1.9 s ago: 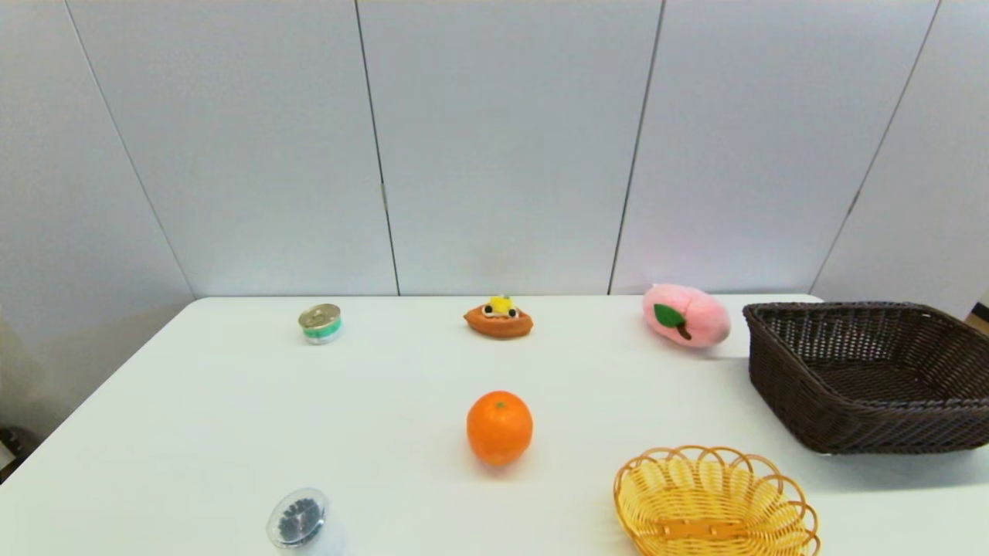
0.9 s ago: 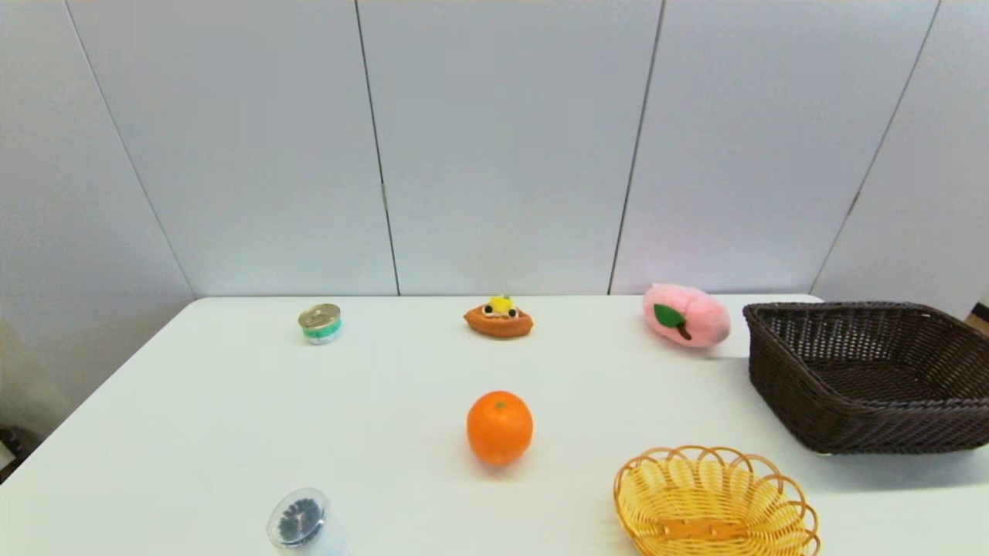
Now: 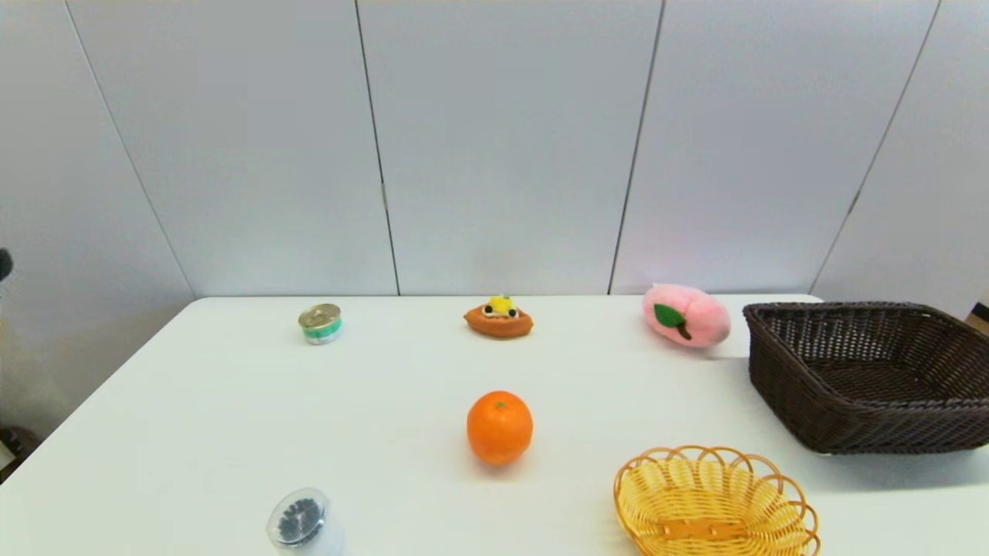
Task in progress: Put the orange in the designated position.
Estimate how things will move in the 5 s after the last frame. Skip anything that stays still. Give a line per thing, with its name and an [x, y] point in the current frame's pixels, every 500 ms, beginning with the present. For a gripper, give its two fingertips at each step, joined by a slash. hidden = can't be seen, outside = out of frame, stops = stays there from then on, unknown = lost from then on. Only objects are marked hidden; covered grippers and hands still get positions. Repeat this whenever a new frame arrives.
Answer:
orange: [499, 428] [499, 428] [499, 428] [499, 428] [499, 428] [499, 428] [499, 428] [498, 427] [496, 427] [495, 426] [452, 364]
robot's left gripper: outside/[17, 260] [127, 159]/[221, 191] [323, 190]/[400, 201] [443, 282]/[520, 297] [451, 347]/[527, 374] [461, 373]/[533, 403] [461, 402]/[533, 436] [477, 404]/[547, 439] [476, 407]/[545, 441] [485, 412]/[534, 436] [480, 352]/[530, 371]

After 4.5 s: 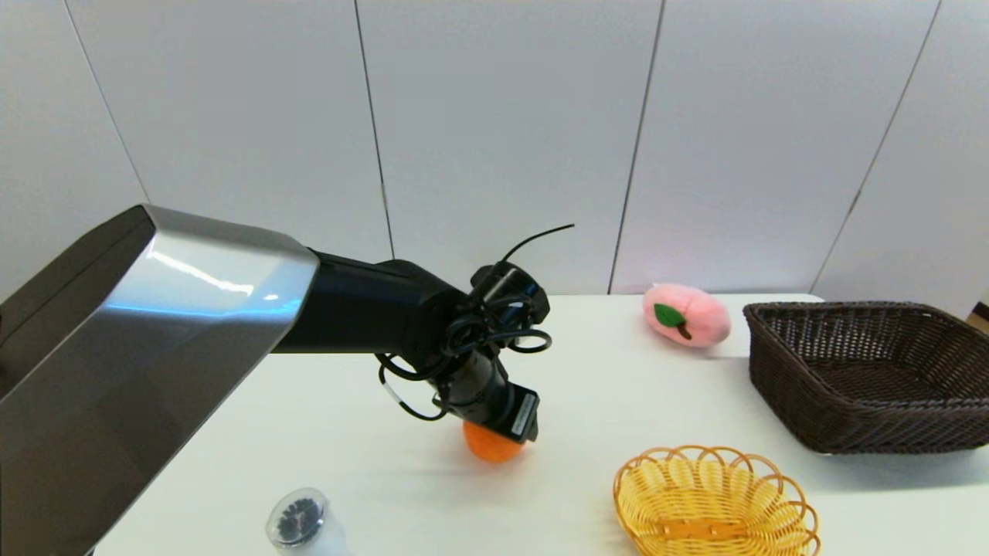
orange: [494, 426] [449, 359] [403, 293] [333, 254] [275, 249] [256, 272] [258, 305] [260, 314] [258, 314] [256, 309] [255, 305]
robot's left gripper: [485, 412]/[534, 436] [478, 347]/[528, 366] [403, 284]/[453, 293] [314, 245]/[363, 246] [263, 238]/[311, 237] [230, 268]/[277, 265] [245, 303]/[288, 300] [250, 315]/[292, 311] [250, 312]/[292, 308] [247, 306]/[290, 302] [246, 303]/[289, 299]

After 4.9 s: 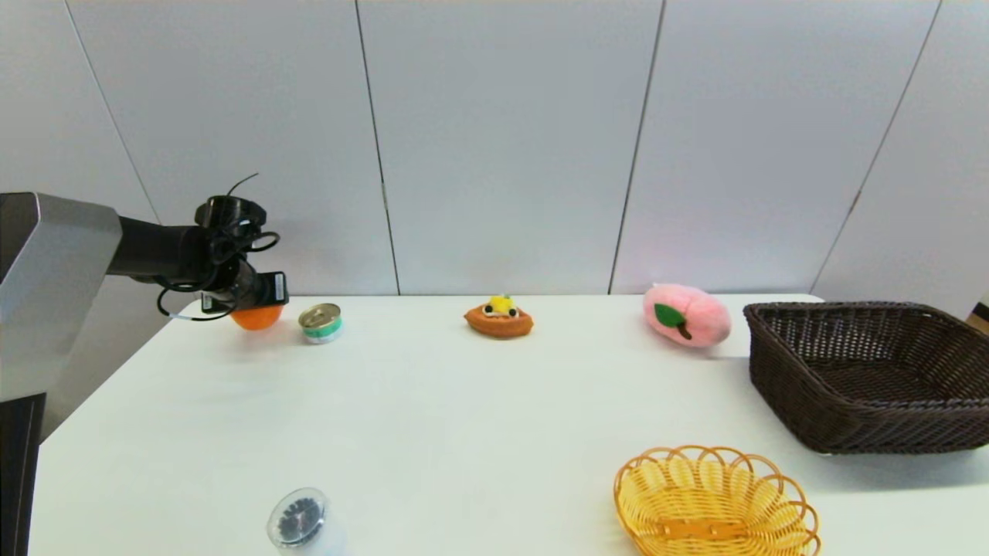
robot's left gripper: [246, 302]/[288, 299] [242, 305]/[293, 301] [234, 293]/[292, 288] [193, 234]/[265, 228] [91, 191]/[195, 184] outside/[9, 266] outside outside outside outside outside

